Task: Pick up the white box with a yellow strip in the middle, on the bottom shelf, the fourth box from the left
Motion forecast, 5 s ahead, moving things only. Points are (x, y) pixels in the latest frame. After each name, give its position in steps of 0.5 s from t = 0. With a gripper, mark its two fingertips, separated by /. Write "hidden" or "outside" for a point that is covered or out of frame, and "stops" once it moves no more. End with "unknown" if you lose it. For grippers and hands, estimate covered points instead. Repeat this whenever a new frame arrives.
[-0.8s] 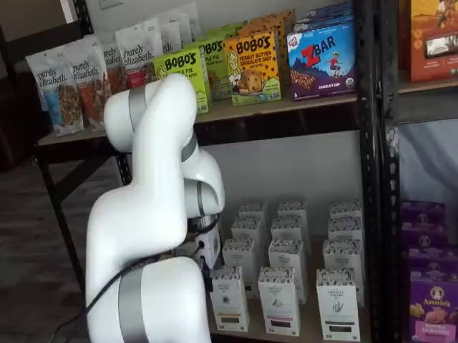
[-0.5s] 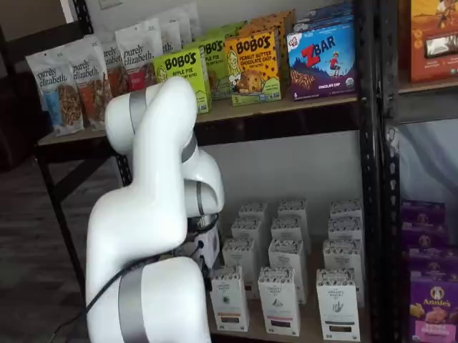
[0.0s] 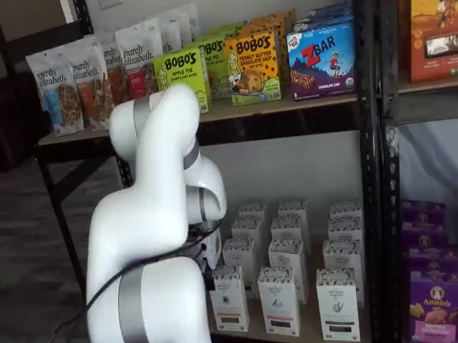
gripper: (211, 282)/(218, 261) (216, 280)/(222, 259) (217, 280)/(223, 258) (218, 282)/(224, 261) (219, 284)/(225, 263) (220, 278)/(226, 257) (220, 281)/(226, 260) (221, 286)/(227, 265) (222, 287)/(228, 267) (224, 285)/(229, 269) (224, 285)/(228, 271)

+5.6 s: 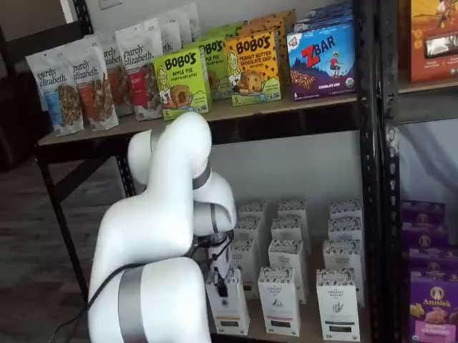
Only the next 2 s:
white box with yellow strip: (228, 302) (222, 308) (216, 313) (212, 309) (211, 301)
gripper: (223, 286)/(227, 275) (218, 292)/(222, 280) (209, 294)/(214, 281) (205, 290)/(210, 277) (203, 280)/(208, 267)

